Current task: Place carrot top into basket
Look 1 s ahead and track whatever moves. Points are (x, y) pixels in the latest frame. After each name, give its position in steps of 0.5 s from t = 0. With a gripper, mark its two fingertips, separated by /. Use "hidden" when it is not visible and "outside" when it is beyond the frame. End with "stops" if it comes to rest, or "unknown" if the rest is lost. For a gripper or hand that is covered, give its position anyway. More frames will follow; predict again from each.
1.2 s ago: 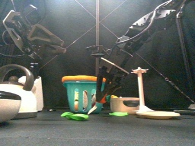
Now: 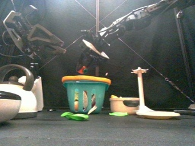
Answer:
right gripper: (78, 72)/(84, 71) (74, 84)/(82, 83) (73, 84)/(84, 83)

